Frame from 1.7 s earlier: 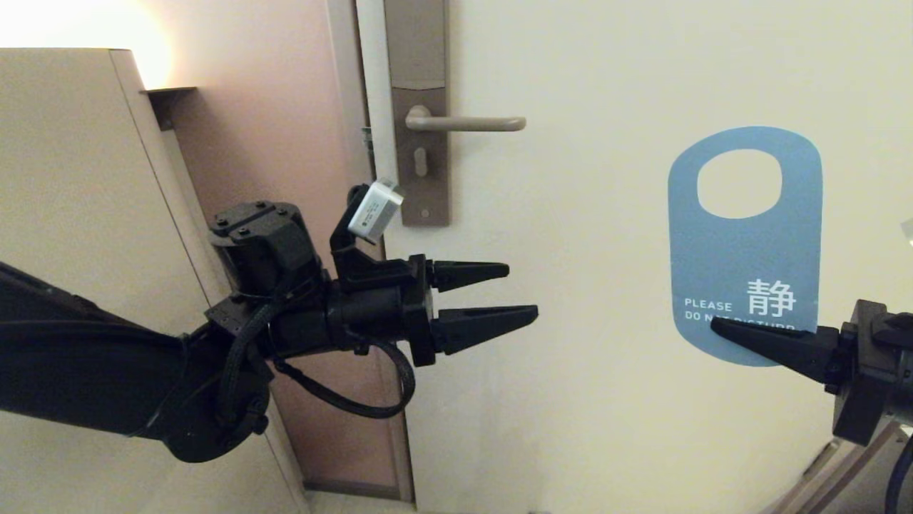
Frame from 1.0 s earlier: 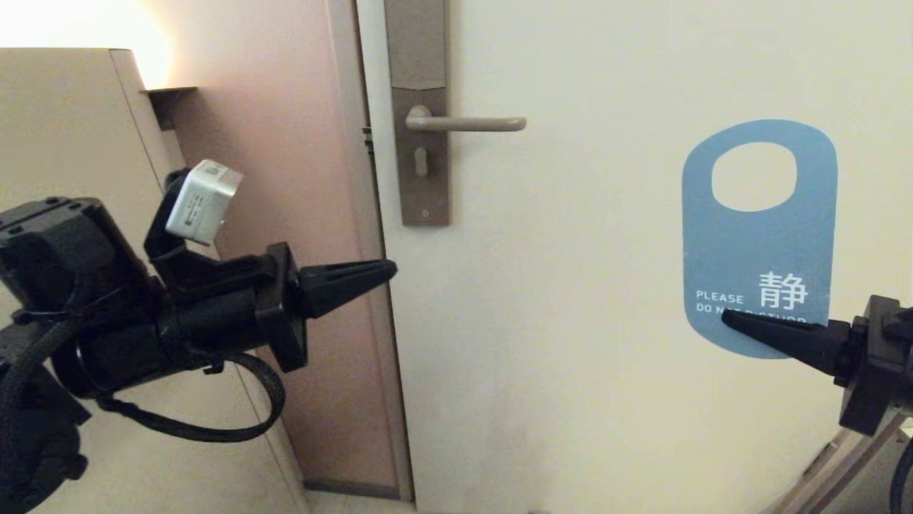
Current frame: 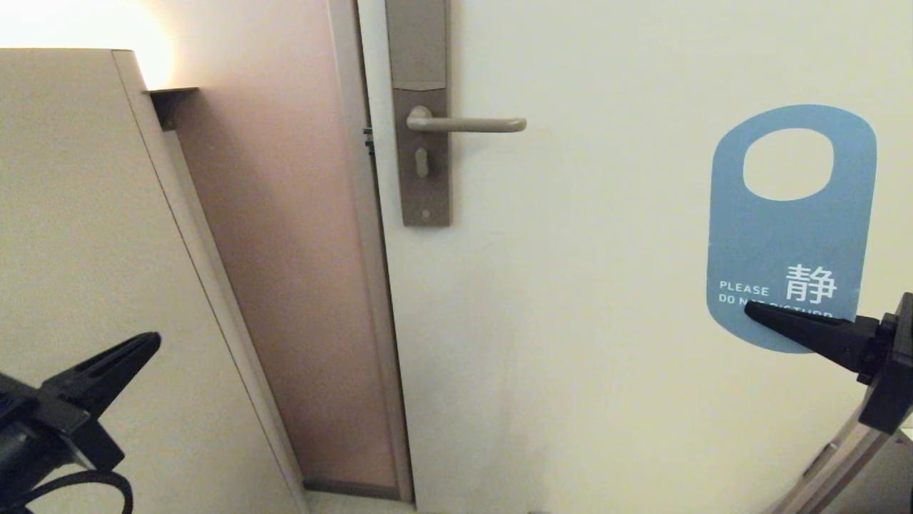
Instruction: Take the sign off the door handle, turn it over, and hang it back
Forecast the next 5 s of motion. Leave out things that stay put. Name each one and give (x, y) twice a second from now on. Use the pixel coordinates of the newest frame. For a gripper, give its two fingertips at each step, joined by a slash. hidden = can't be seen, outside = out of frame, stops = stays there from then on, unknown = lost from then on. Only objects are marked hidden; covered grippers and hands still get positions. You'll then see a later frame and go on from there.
blue and white door hanger sign: (790, 228) (794, 226) (794, 224) (786, 201) (762, 173) (727, 155) (671, 150) (621, 139) (592, 149) (565, 163) (558, 157)
robot's left gripper: (155, 343)/(157, 343) (92, 438)/(94, 439) outside outside stops
robot's right gripper: (748, 302)/(749, 301) (752, 298)/(753, 297) (751, 300)/(753, 299) (747, 284)/(748, 283) (722, 242)/(723, 241) (691, 224)/(692, 223) (643, 213)/(644, 212) (601, 194)/(603, 194) (579, 197)/(581, 197) (558, 211)/(560, 211) (554, 200)/(556, 199)

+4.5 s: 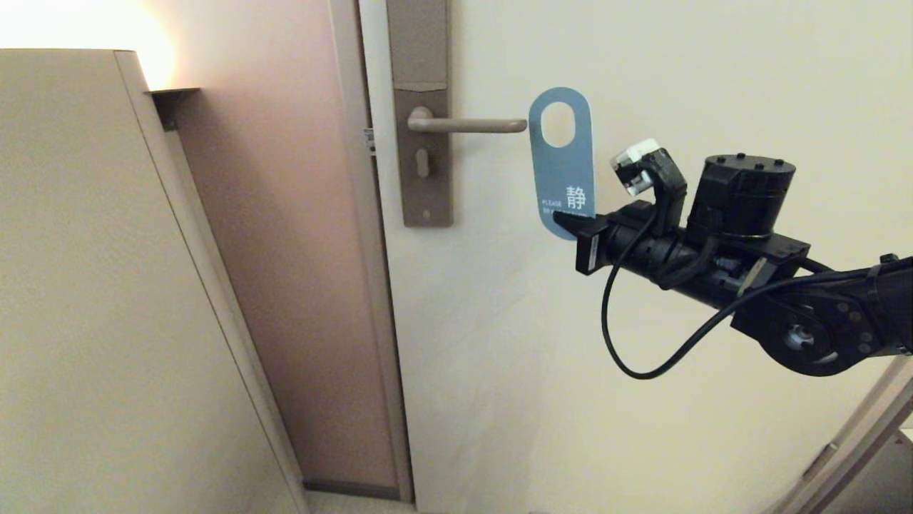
blue and white door hanger sign: (564, 164) (558, 156) (535, 157) (506, 157) (485, 163) (465, 170) (475, 174) (483, 176) (470, 174) (452, 171) (447, 173)
robot's right gripper: (557, 211)/(559, 210) (553, 200)/(555, 200) (530, 202)/(532, 201) (503, 204)/(505, 203) (473, 216)/(475, 215) (458, 219)/(460, 217) (470, 221)/(472, 220) (493, 228)/(495, 227) (471, 228)/(474, 227) (448, 223)/(450, 222) (440, 228)/(442, 227)

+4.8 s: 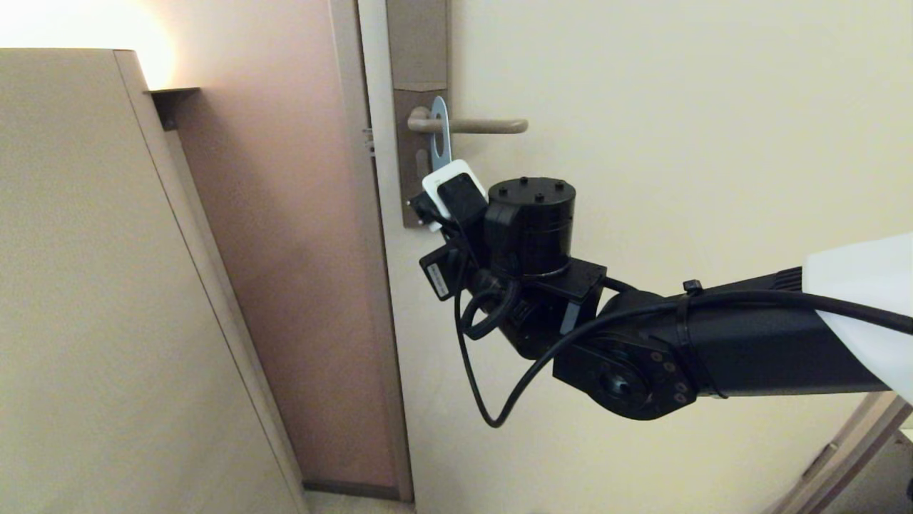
blue and white door hanger sign: (444, 170) (449, 176) (448, 178) (448, 178) (448, 178) (449, 179) (451, 180) (449, 179) (430, 175) (418, 173) (420, 173)
robot's right gripper: (442, 226)/(444, 224) (428, 238)/(450, 225) (411, 248)/(463, 217) (413, 253)/(478, 214) (427, 233)/(489, 199) (481, 208)/(482, 208) (488, 207)/(489, 206) (462, 216)/(464, 216) (435, 203)/(436, 203) (427, 196)/(429, 195) (434, 202)/(435, 201)

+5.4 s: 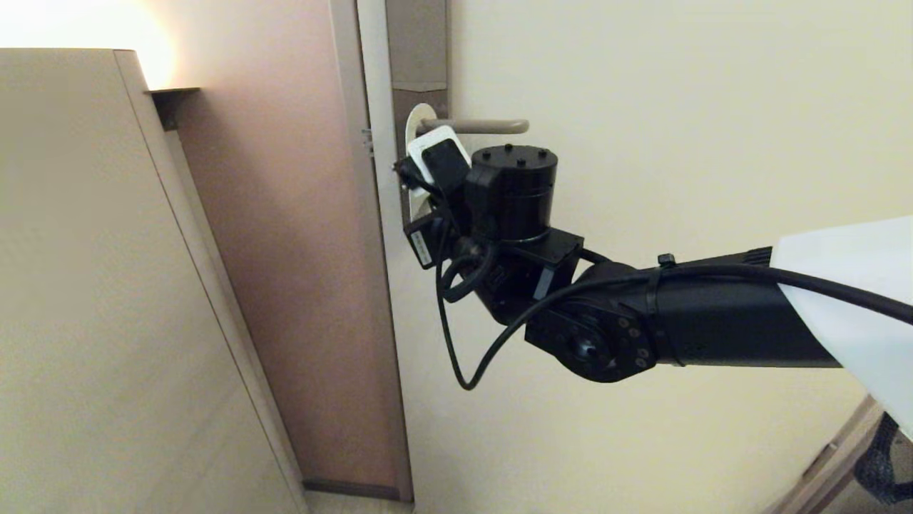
robot's right gripper: (433, 194)/(435, 193) (414, 177)/(416, 176) (399, 184)/(401, 183) (417, 186)/(419, 186) (425, 195)/(427, 194) (451, 197)/(452, 196) (571, 173)/(573, 172) (717, 190)/(720, 189) (800, 220)/(802, 220) (873, 324)/(875, 324) outside

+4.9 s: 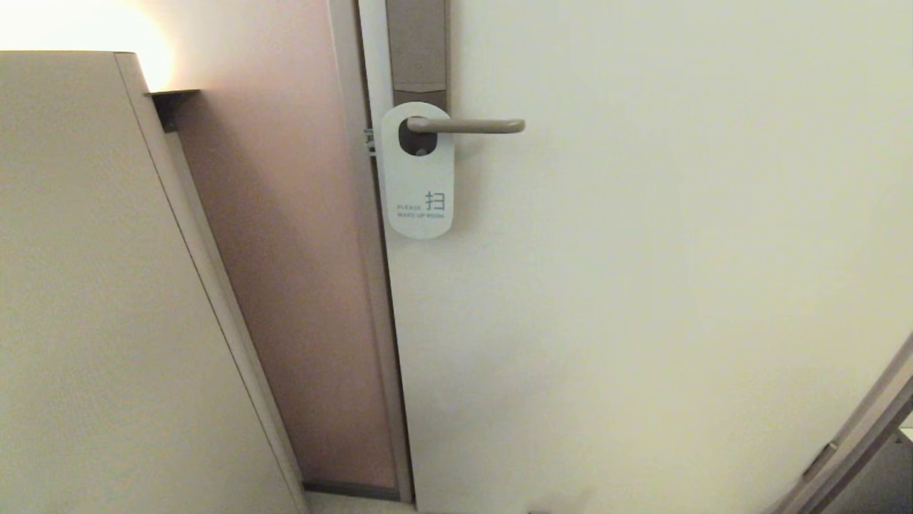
blue and white door hanger sign: (418, 171) (415, 179) (460, 207) (493, 223) (493, 213) (490, 202) (485, 198) (486, 198) (486, 198) (485, 198) (481, 191)
robot's right gripper: outside outside (905, 379)/(908, 379) (899, 397)/(902, 397) outside outside outside outside outside outside outside

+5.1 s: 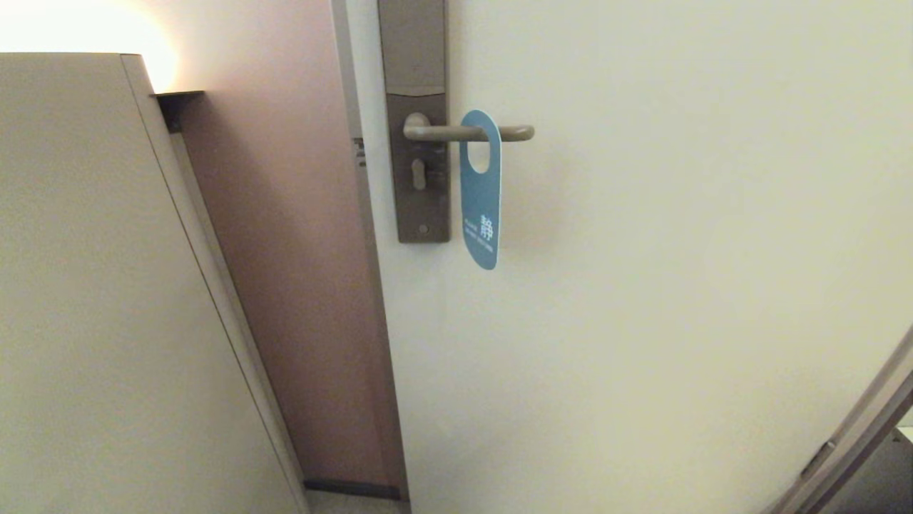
robot's right gripper: outside outside outside (906, 393)/(908, 392) (787, 250)/(788, 249) (660, 182)/(661, 182) (596, 168)/(598, 167) (543, 190)/(544, 189) (524, 189)/(525, 189) (530, 164)/(531, 163) (611, 156)/(613, 156)

